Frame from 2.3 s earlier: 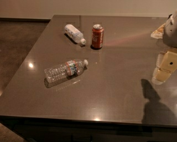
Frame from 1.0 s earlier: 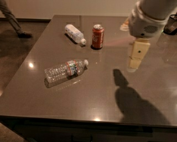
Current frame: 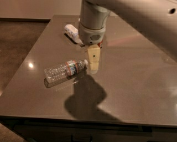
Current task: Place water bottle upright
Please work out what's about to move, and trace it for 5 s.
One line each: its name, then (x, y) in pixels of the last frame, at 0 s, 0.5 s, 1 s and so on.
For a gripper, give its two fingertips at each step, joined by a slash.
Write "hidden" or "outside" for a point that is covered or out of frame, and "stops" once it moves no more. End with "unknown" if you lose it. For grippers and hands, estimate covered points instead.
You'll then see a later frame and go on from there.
clear water bottle with red-edged label: (65, 70) (65, 70) (65, 70) (65, 70) (66, 69) (70, 61) (77, 51) (85, 41) (92, 36) (91, 35) (90, 31)
robot gripper: (94, 72)/(83, 32) (84, 78)/(67, 44) (78, 81)/(59, 52) (76, 80)/(59, 56) (71, 75)/(64, 62) (76, 66)/(69, 53) (84, 56)/(75, 44) (91, 47)/(81, 35) (97, 43)/(87, 30) (95, 41)/(86, 29) (92, 36)/(87, 25)

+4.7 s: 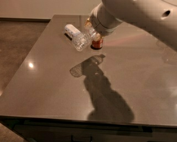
clear water bottle with red-edged label: (90, 34) (90, 30) (89, 25) (88, 22) (86, 20) (87, 19) (88, 19) (86, 23) (88, 30) (90, 39) (88, 44)
robot gripper: (95, 40)/(85, 28) (90, 33)/(88, 24) (85, 27)/(91, 20) (81, 22)/(91, 17) (79, 21)/(90, 17) (79, 20)/(91, 16) (80, 20)/(92, 17) (79, 24)/(91, 21) (81, 32)/(94, 28) (84, 42)/(97, 36) (82, 49)/(95, 40)

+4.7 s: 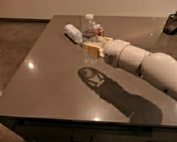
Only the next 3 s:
clear water bottle with red-edged label: (90, 41) (87, 45) (85, 49) (84, 53) (82, 55) (66, 61) (43, 64)
robot gripper: (84, 45)/(97, 38) (82, 50)/(95, 41) (80, 55)/(93, 45) (78, 58)/(91, 48) (76, 61)/(90, 50) (71, 68)/(95, 48) (67, 72)/(100, 45)

